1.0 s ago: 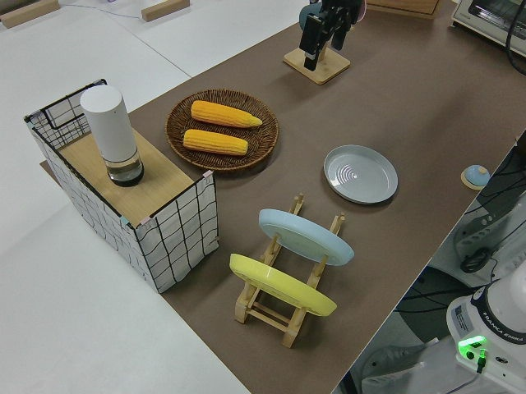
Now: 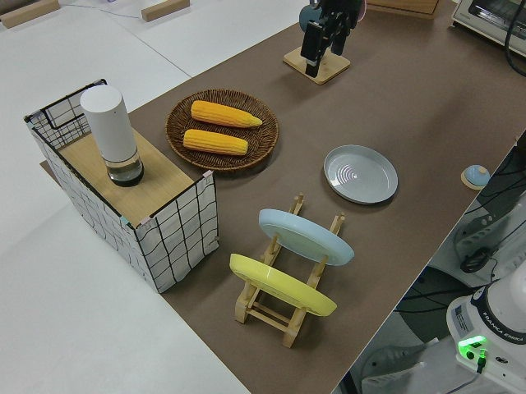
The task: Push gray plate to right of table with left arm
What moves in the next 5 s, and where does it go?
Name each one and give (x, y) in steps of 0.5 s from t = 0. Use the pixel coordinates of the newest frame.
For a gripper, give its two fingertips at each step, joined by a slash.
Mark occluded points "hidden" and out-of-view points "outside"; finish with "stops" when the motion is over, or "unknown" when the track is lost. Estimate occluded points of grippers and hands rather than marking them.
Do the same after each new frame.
gray plate: (361, 174) (361, 174) (361, 174) (361, 174) (361, 174) (361, 174) (360, 174) (360, 174) (359, 171) (359, 167) (376, 150)
black robot gripper: (311, 75)/(336, 53) (327, 105)/(343, 86) (343, 136)/(349, 118) (340, 169)/(350, 150) (338, 188)/(349, 167) (335, 200)/(347, 178) (336, 199)/(345, 183) (337, 196)/(342, 188) (340, 194)/(343, 188) (342, 191)/(345, 185) (365, 174)/(368, 168)

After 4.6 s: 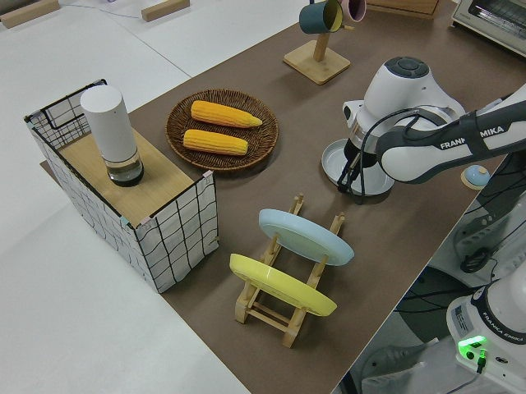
gray plate: (358, 167) (381, 146) (403, 125) (422, 115) (441, 104) (441, 101) stops
black robot gripper: (343, 190)/(345, 185) (371, 169)/(373, 164) (399, 149)/(401, 144) (420, 137)/(422, 133) (441, 126)/(443, 122) (444, 131)/(445, 119) (446, 135)/(446, 116) (428, 116)/(429, 98) (410, 98)/(412, 81) (387, 84)/(391, 68) (348, 90)/(359, 70)

